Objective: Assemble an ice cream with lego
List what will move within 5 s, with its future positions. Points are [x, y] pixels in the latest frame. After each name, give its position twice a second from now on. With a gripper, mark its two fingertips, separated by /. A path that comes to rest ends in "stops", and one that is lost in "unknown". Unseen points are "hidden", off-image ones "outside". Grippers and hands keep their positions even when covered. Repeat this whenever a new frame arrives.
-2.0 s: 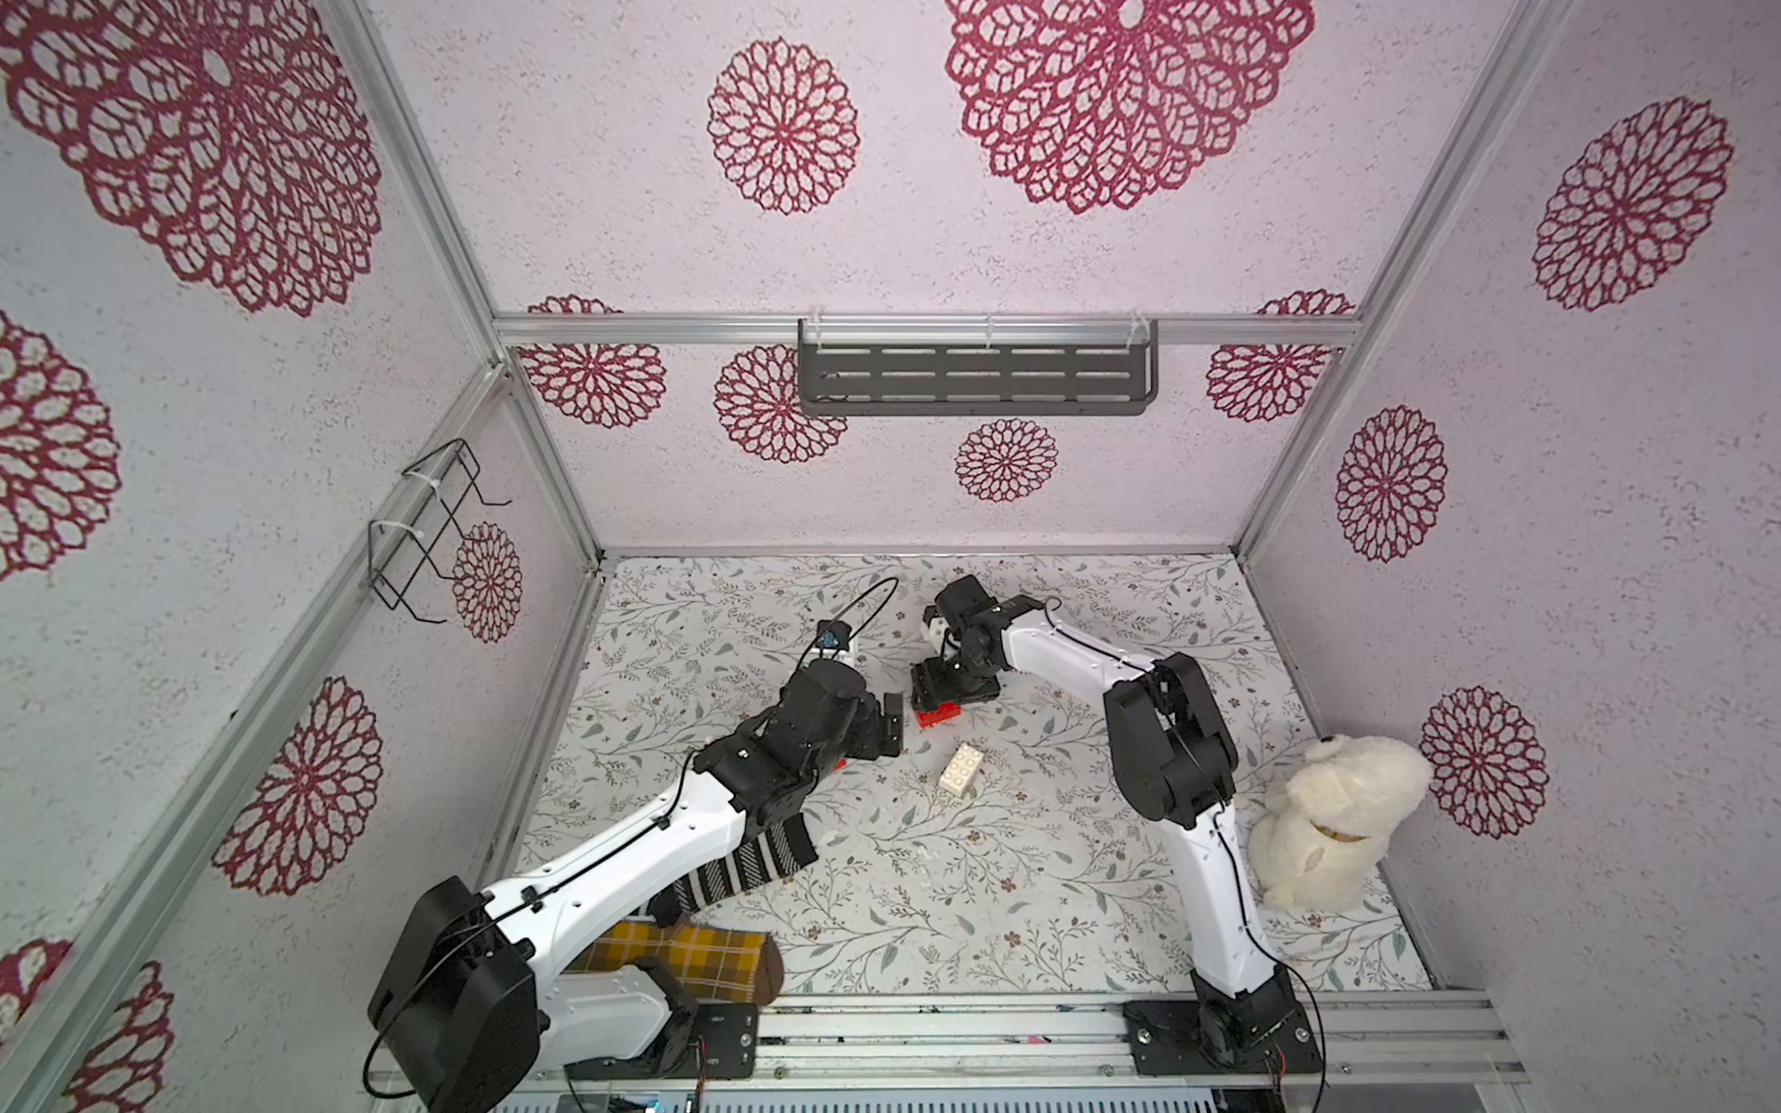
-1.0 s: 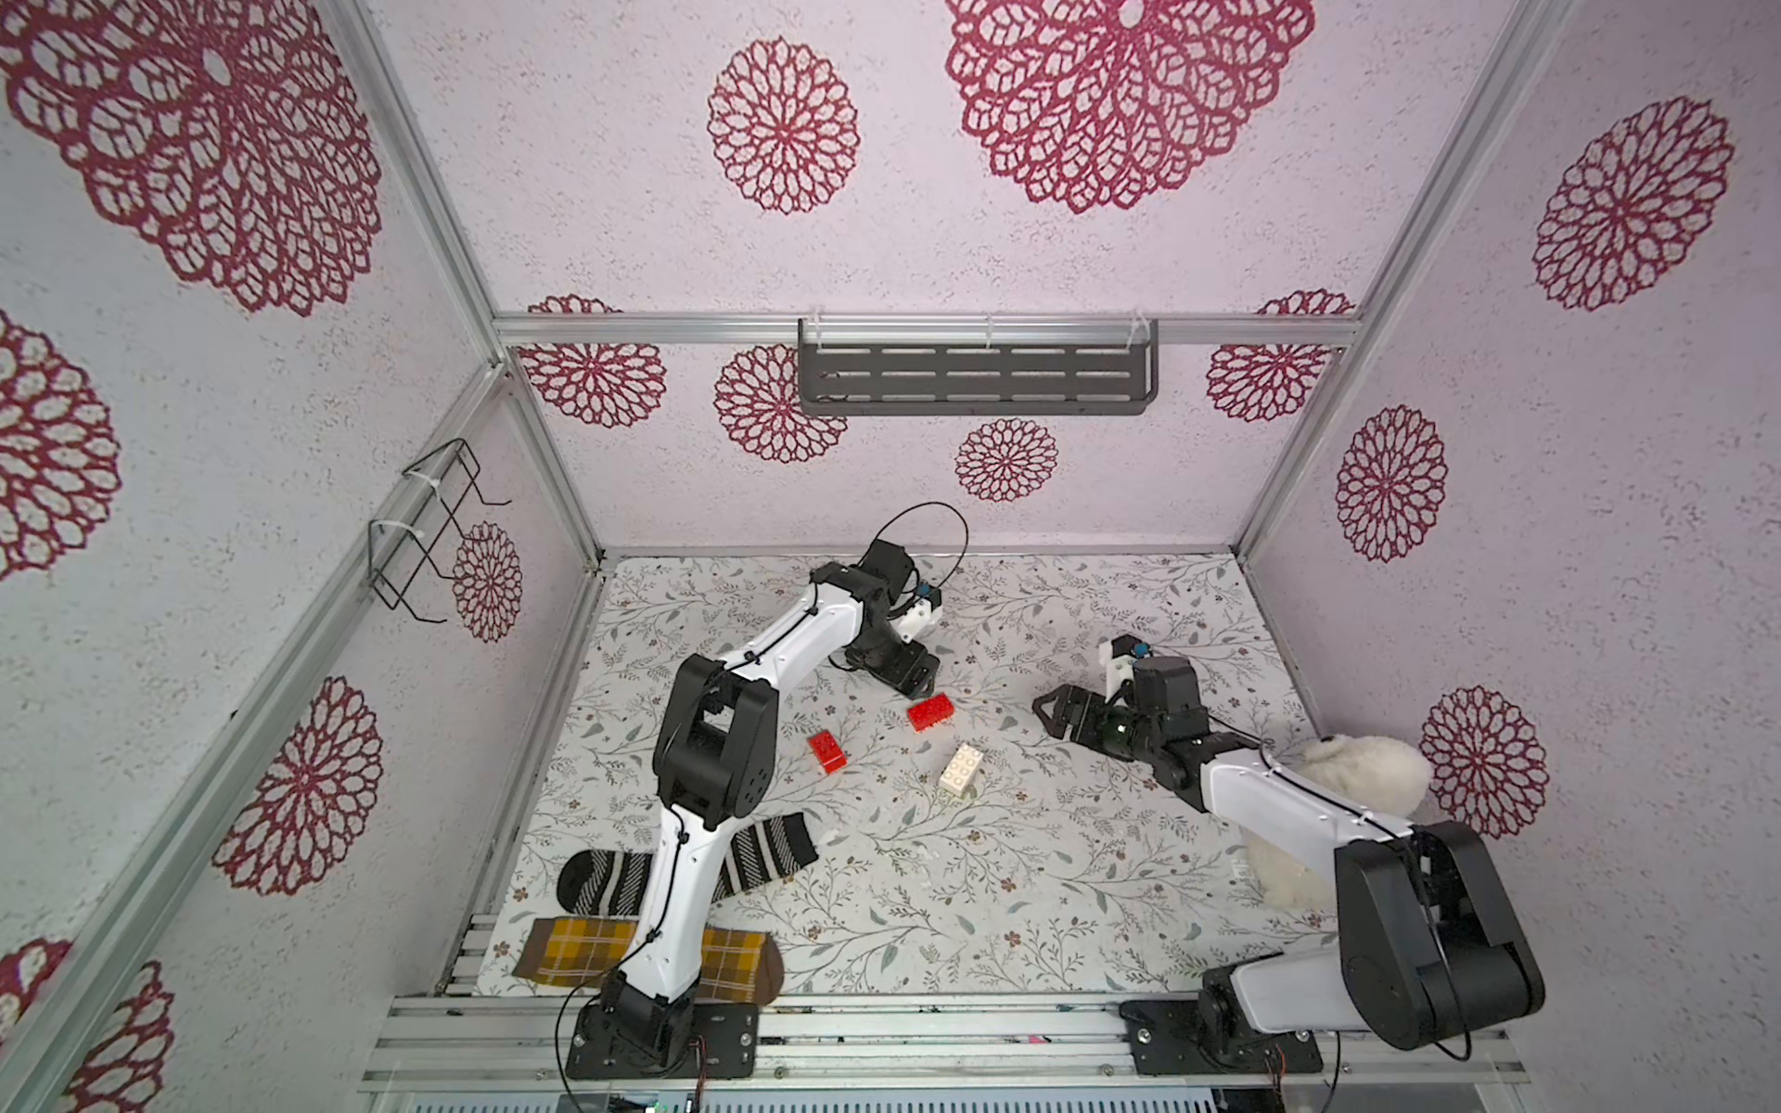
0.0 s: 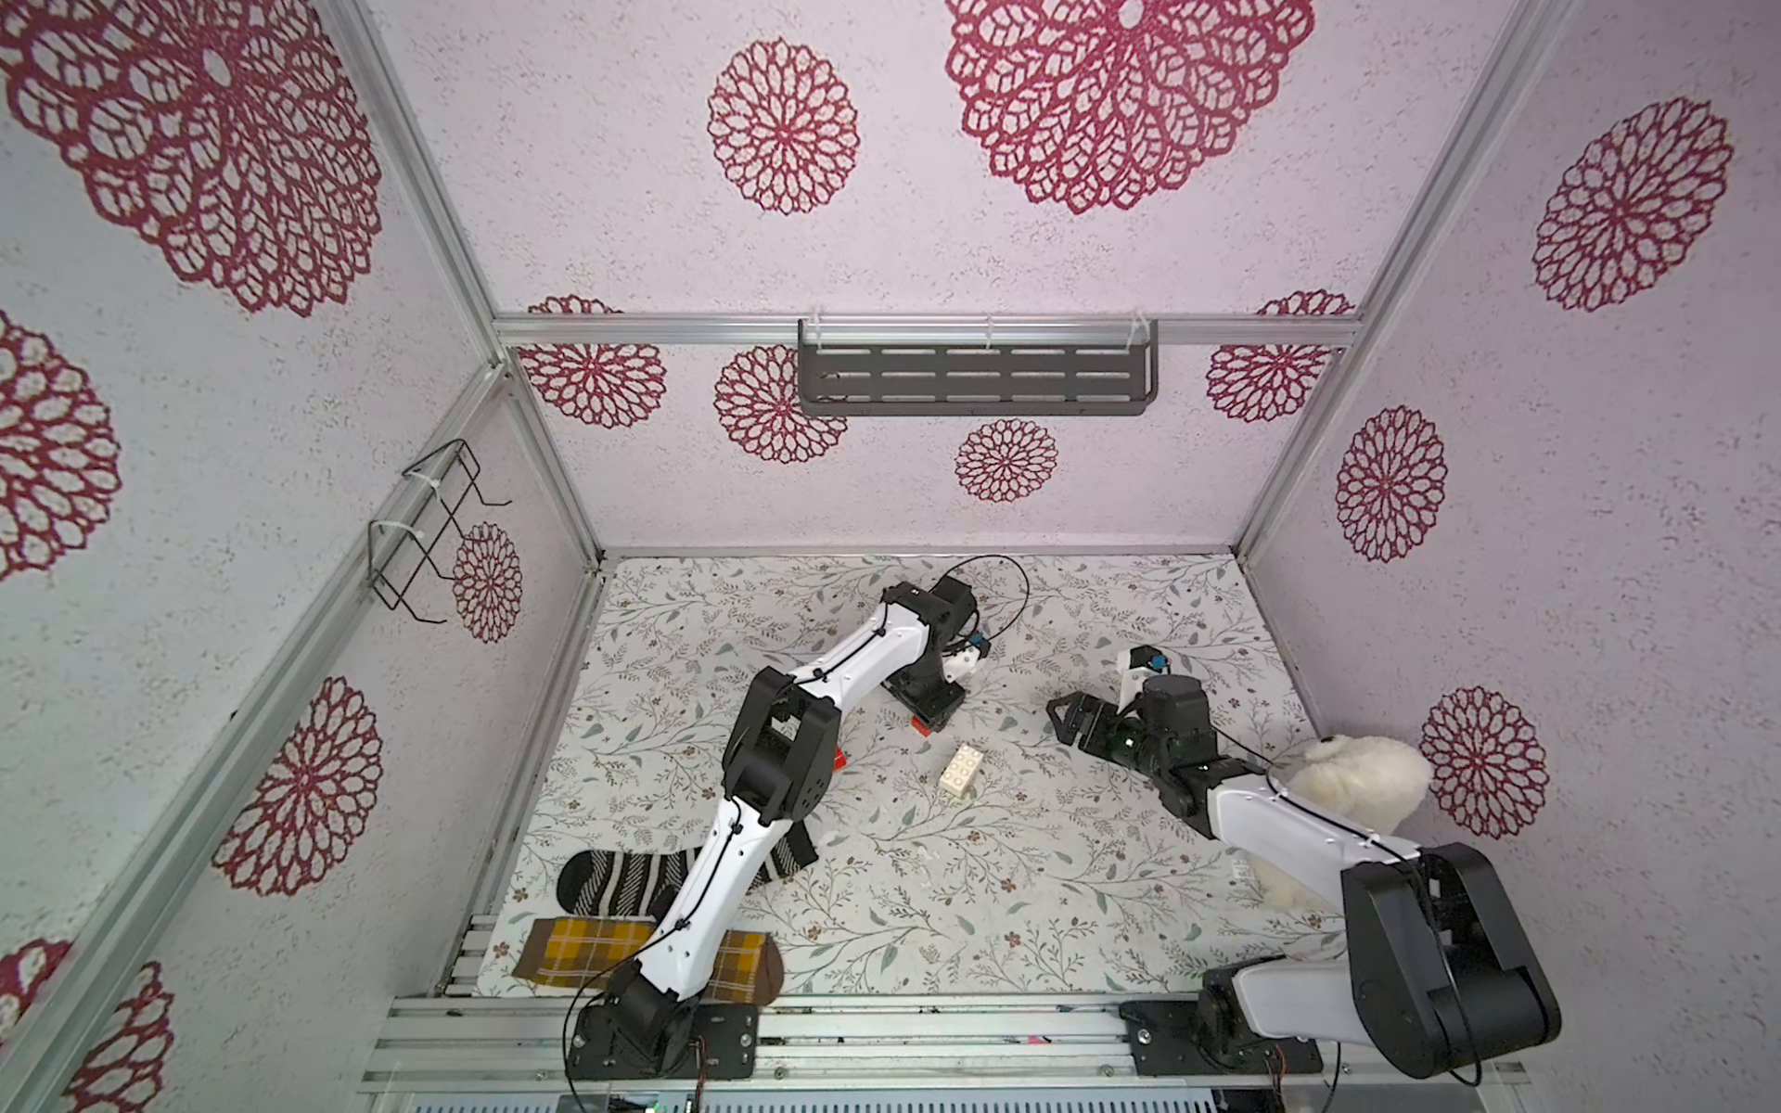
long red lego brick: [930, 718] [911, 697] [944, 688] [964, 751] [962, 772] [957, 771] [957, 771] [957, 771] [957, 771] [957, 771] hidden
robot's left gripper: [921, 711]/[940, 729] [903, 693]/[920, 704] [937, 672]/[960, 678] [960, 747]/[983, 754] [953, 770]/[975, 779] [950, 762]/[970, 774] [950, 767]/[970, 777] [948, 766]/[968, 776] [950, 770]/[970, 782] [949, 771]/[970, 783] [933, 796]/[956, 810]
robot's right gripper: [1050, 705]/[1095, 723] [1051, 703]/[1096, 721] [1037, 724]/[1079, 741] [1026, 724]/[1067, 739] [1026, 724]/[1066, 739] [1024, 728]/[1064, 743] [1020, 726]/[1060, 740] [1017, 729]/[1058, 743] [1017, 729]/[1057, 744] [1016, 730]/[1057, 744] [999, 731]/[1039, 745]

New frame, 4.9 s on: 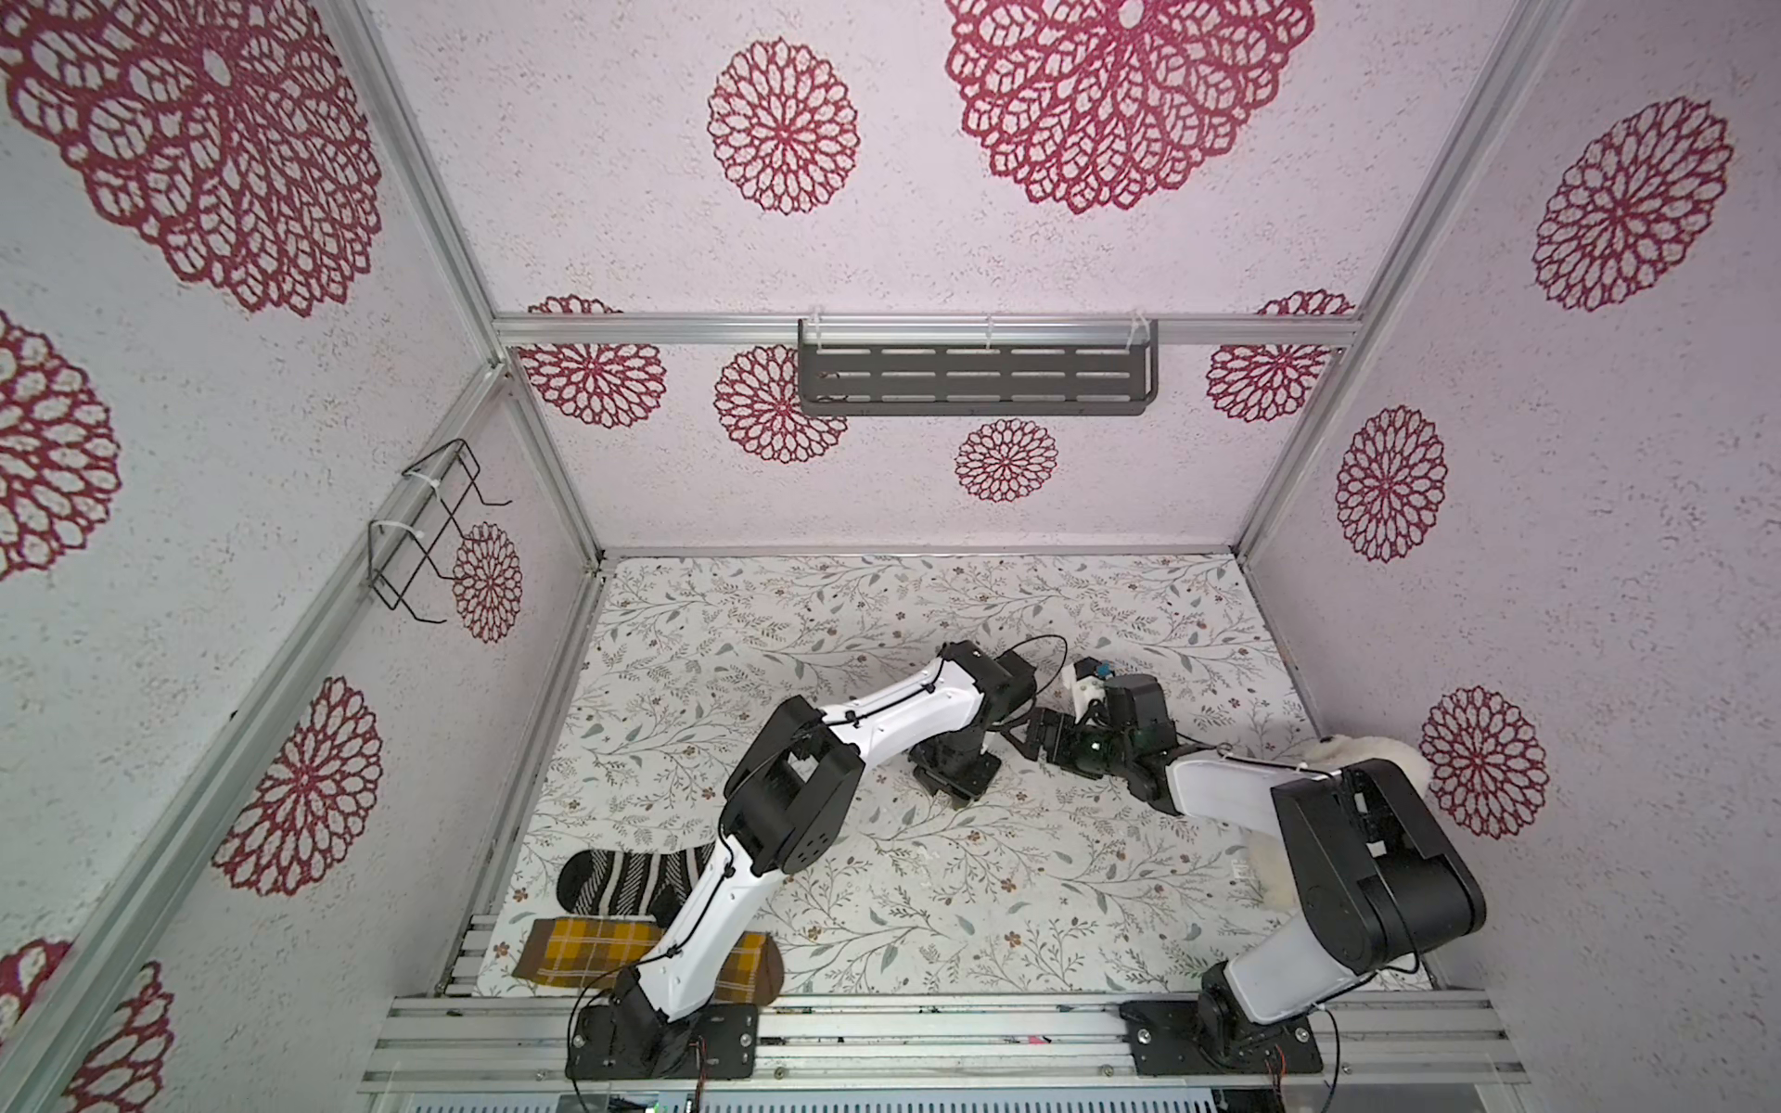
robot's left gripper: [934, 796]/[956, 810] [921, 786]/[969, 813] [928, 755]/[986, 783] [914, 737]/[978, 768] [898, 756]/[952, 779] [916, 763]/[957, 781] [920, 771]/[955, 788] [932, 767]/[954, 778] [937, 774]/[959, 785] stops
robot's right gripper: [1002, 730]/[1043, 744] [996, 734]/[1035, 748] [999, 732]/[1037, 747] [998, 730]/[1036, 746] [980, 724]/[1001, 745] [965, 740]/[983, 763] [957, 738]/[970, 761] stops

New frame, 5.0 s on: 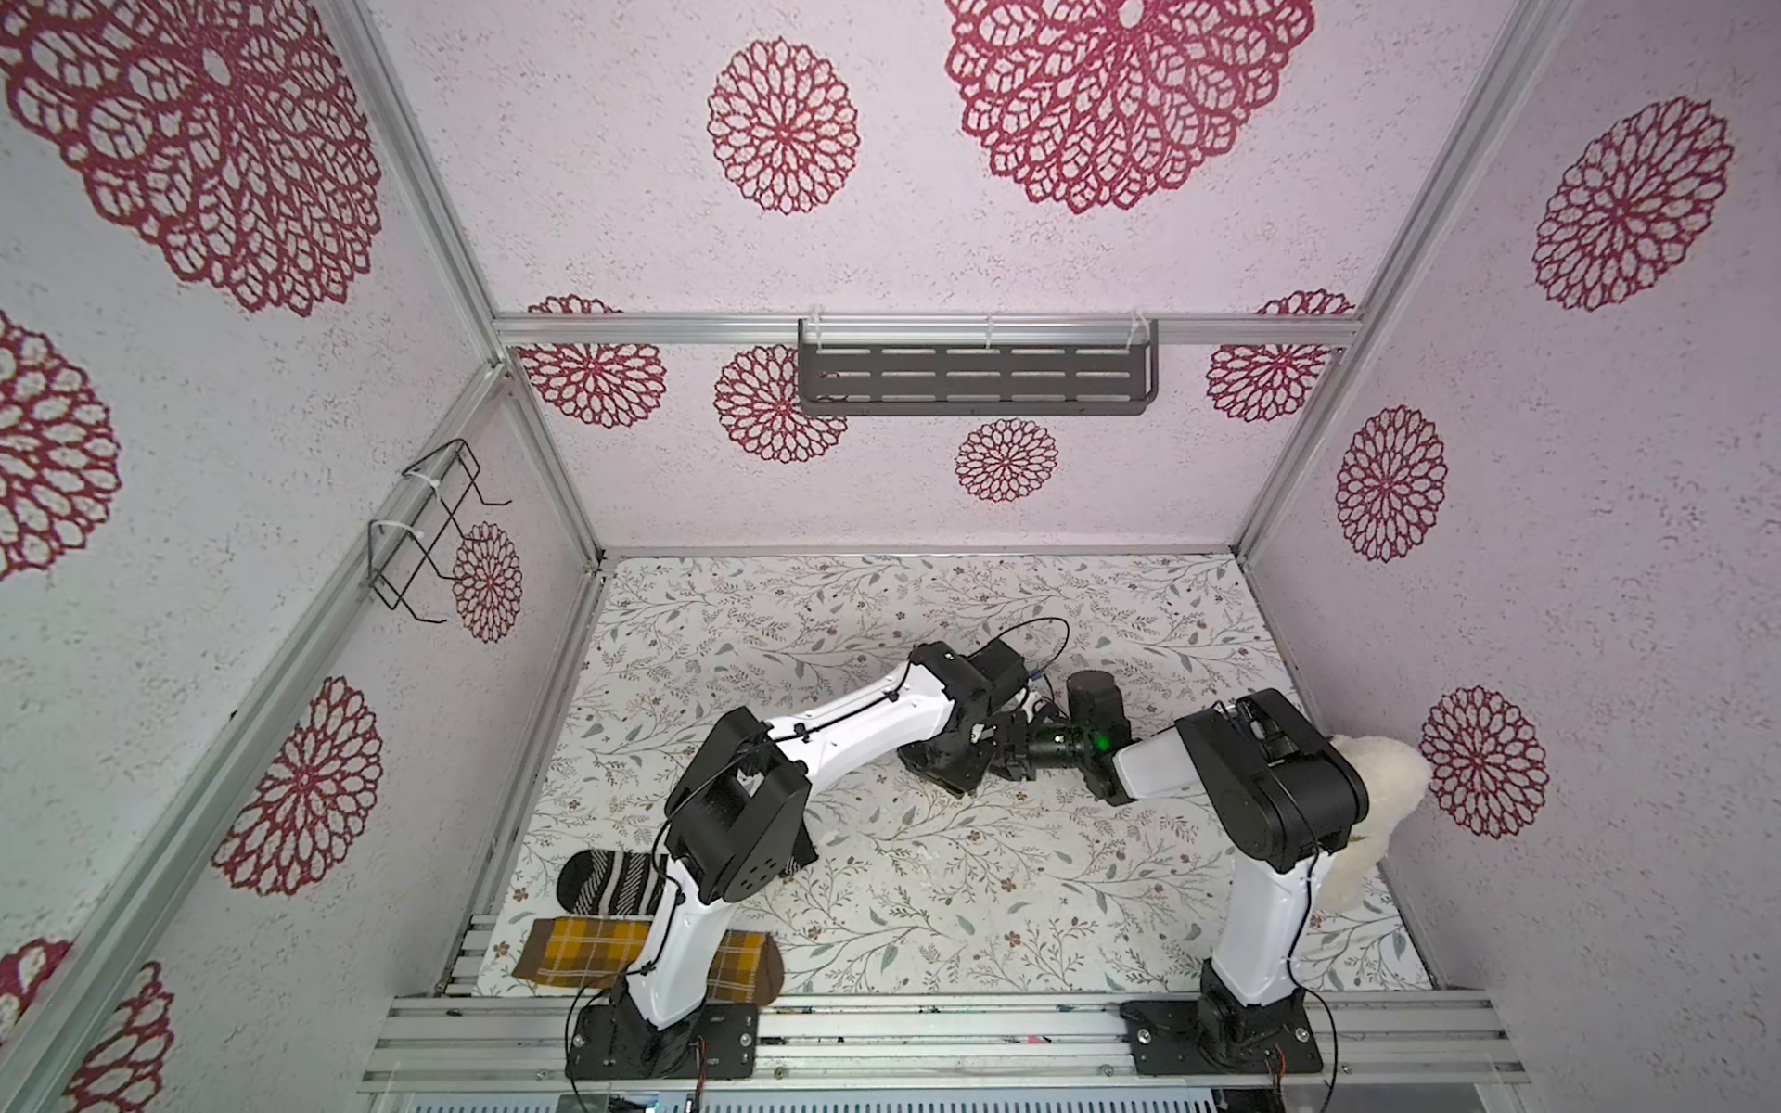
small red lego brick: hidden hidden hidden [827, 751] [827, 751] [827, 751] [827, 751] [833, 743] [884, 728] [958, 738] [953, 755]
robot's left gripper: [936, 780]/[958, 792] [922, 767]/[969, 788] [918, 763]/[972, 787] [914, 710]/[980, 729] [830, 735]/[896, 728] [813, 757]/[868, 731] [815, 759]/[860, 727] [817, 751]/[834, 739] [892, 690]/[914, 689] [962, 720]/[980, 737] [958, 742]/[974, 760]
robot's right gripper: [951, 743]/[959, 754] [951, 742]/[959, 754] [951, 740]/[962, 756] [952, 743]/[966, 761] [956, 742]/[973, 761] [970, 720]/[991, 732] [976, 723]/[1001, 735] [978, 725]/[1004, 738] [988, 727]/[1013, 744] [999, 735]/[1022, 757] [997, 735]/[1019, 757]

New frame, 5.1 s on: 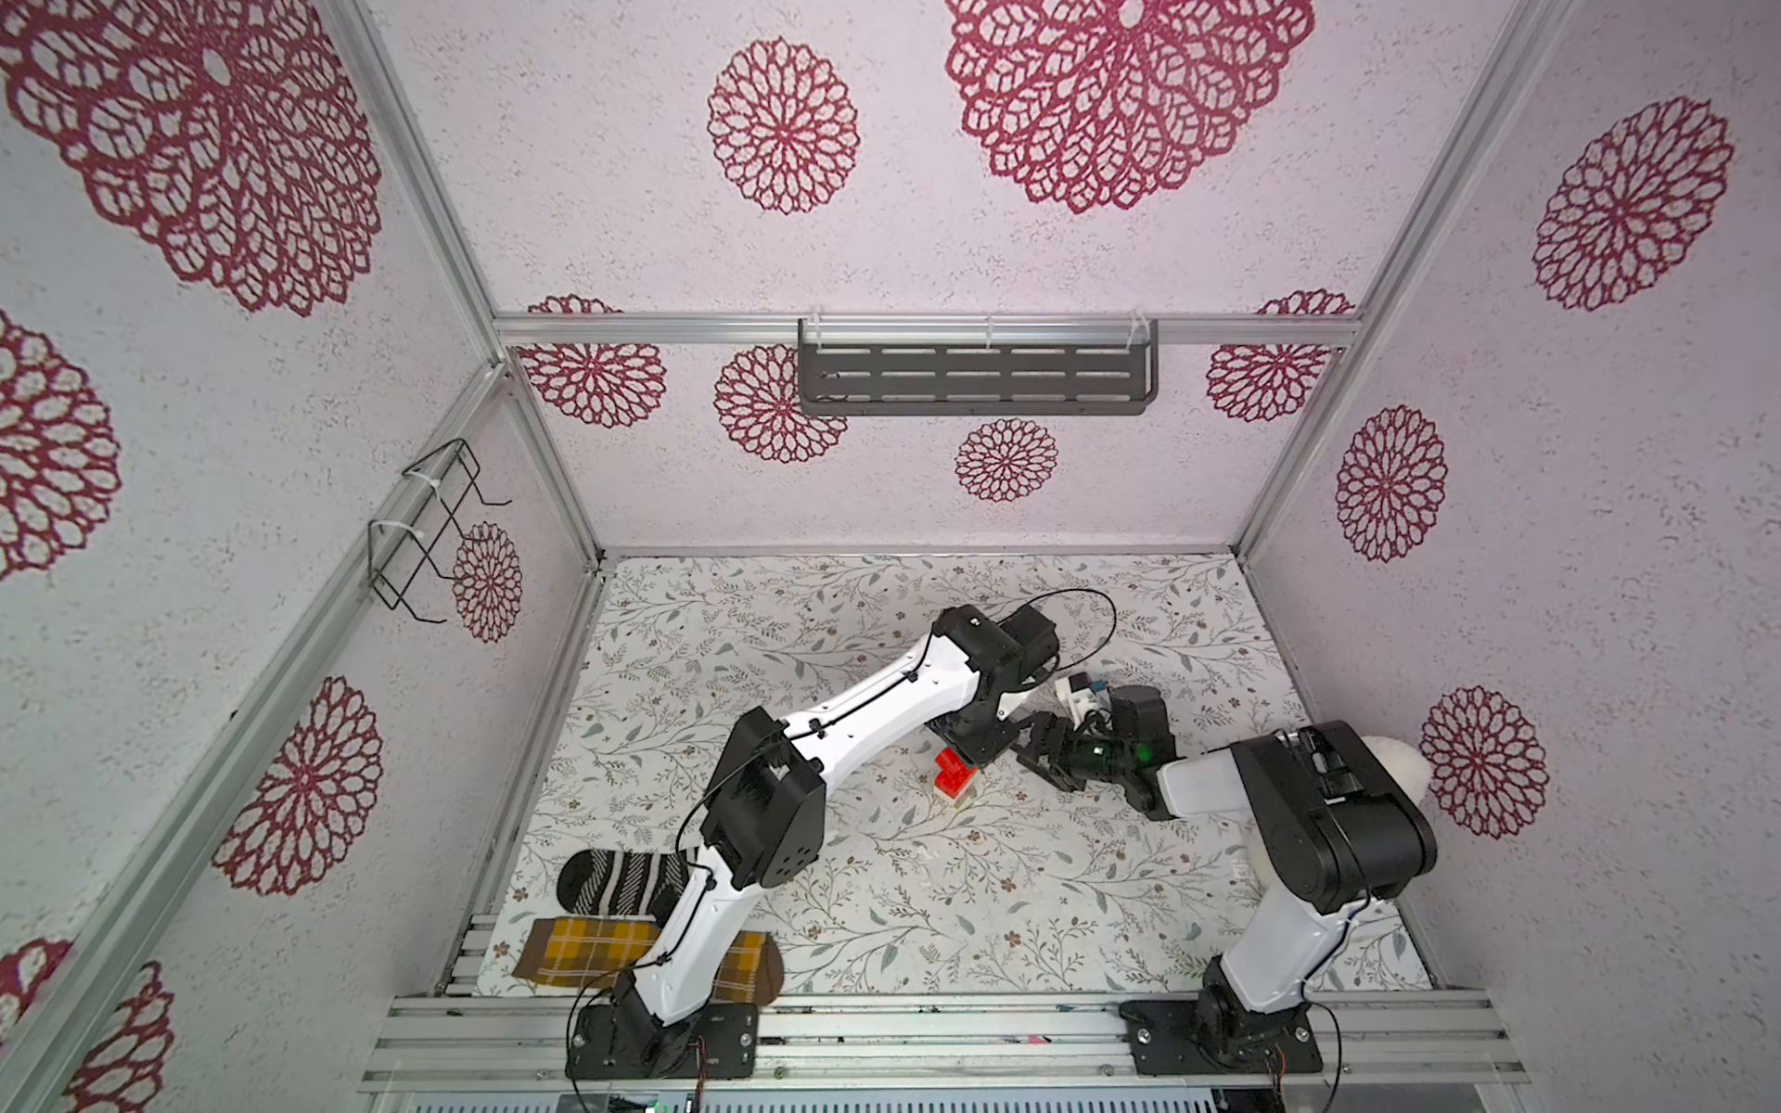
robot's left gripper: [959, 743]/[975, 760] [952, 747]/[970, 762] [954, 751]/[973, 765] [950, 761]/[972, 771] [942, 758]/[965, 766] [948, 761]/[972, 766] [949, 762]/[972, 767] [951, 767]/[975, 771] [952, 770]/[976, 775] [939, 798]/[973, 805] [931, 775]/[985, 785]

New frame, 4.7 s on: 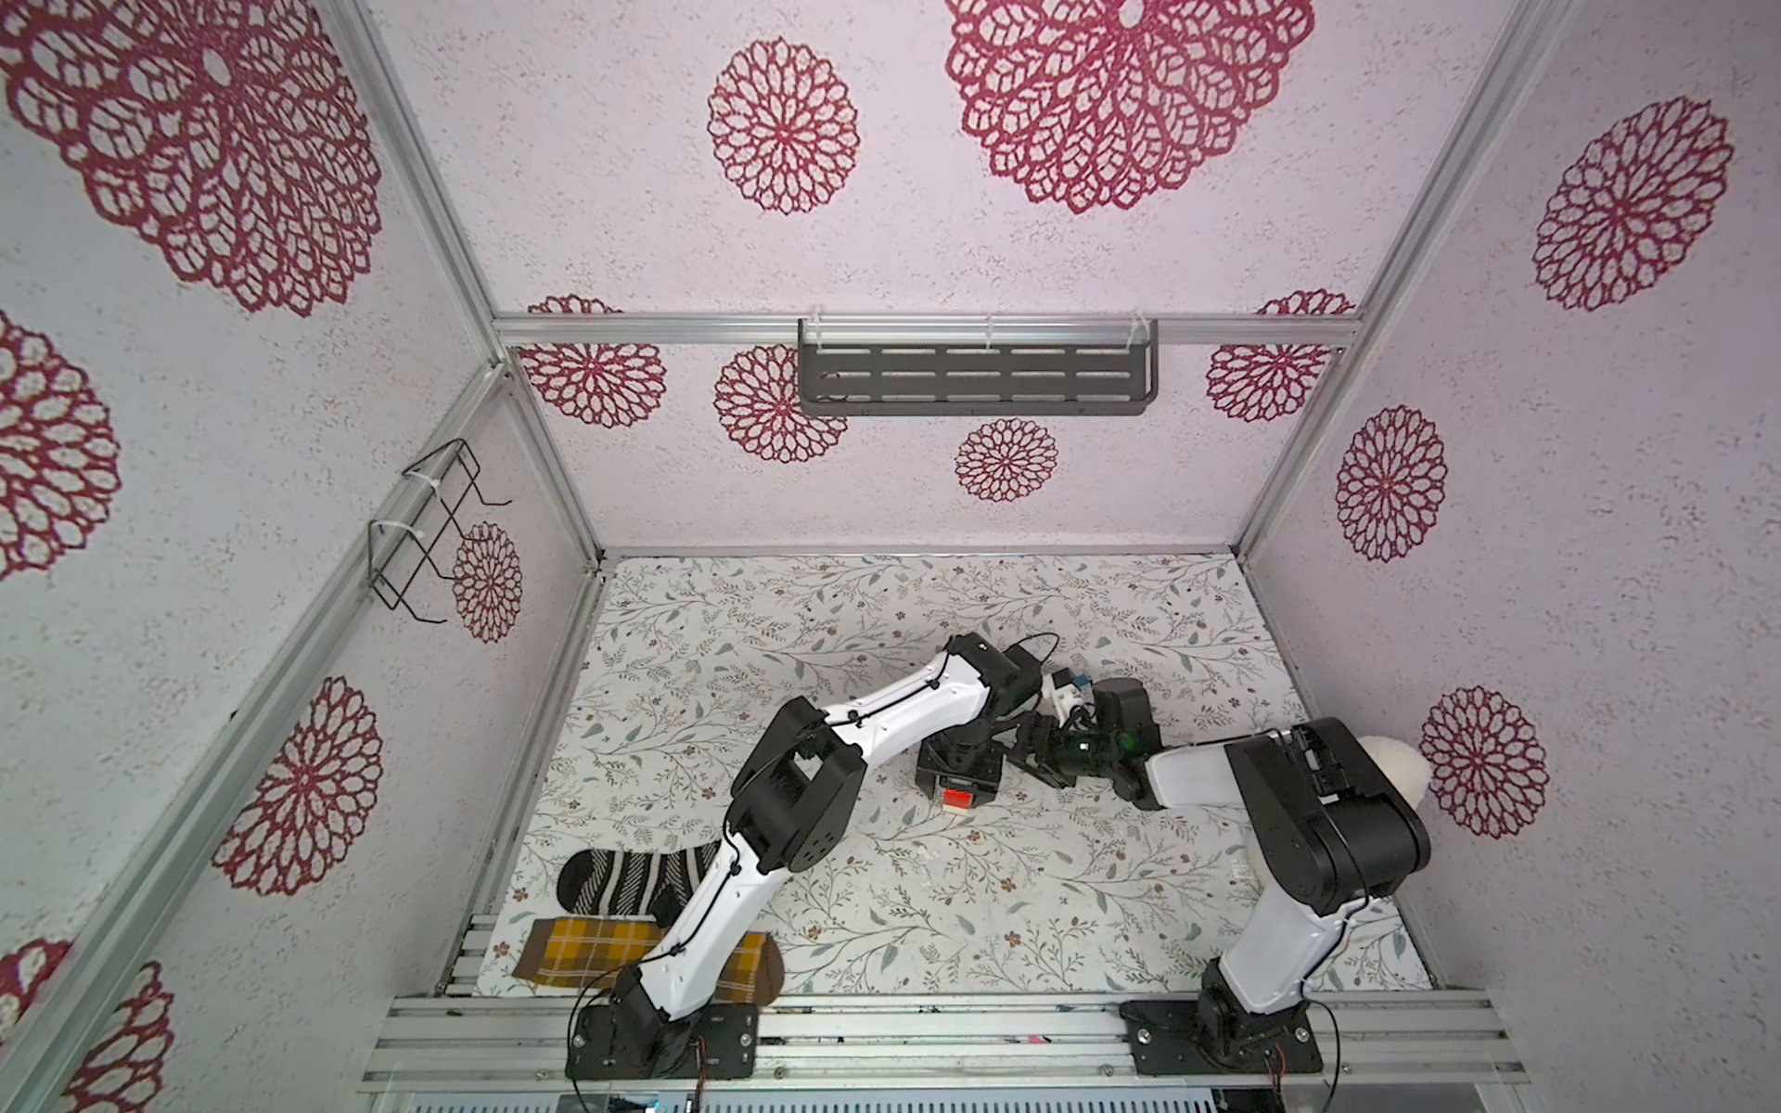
long red lego brick: [960, 782] [963, 782] [963, 782] [961, 787] [947, 785] [918, 782] [902, 785] stops
small red lego brick: hidden [963, 771] [963, 776] [958, 783] [939, 782] [907, 780] [890, 785] stops
robot's left gripper: [933, 796]/[974, 804] [936, 757]/[996, 765] [936, 766]/[985, 781] [959, 786]/[981, 793] [932, 783]/[954, 783] [911, 775]/[930, 767] [873, 793]/[919, 775] [809, 677]/[880, 673] [598, 664]/[678, 635] [556, 742]/[615, 701] [623, 700]/[692, 685]
robot's right gripper: [983, 738]/[1007, 757] [984, 734]/[1011, 753] [985, 734]/[1012, 753] [986, 734]/[1012, 753] [991, 732]/[1018, 752] [992, 732]/[1020, 751] [994, 731]/[1023, 750] [1064, 703]/[1107, 722] [1153, 695]/[1221, 721] [1140, 703]/[1213, 712] [1127, 720]/[1201, 721]

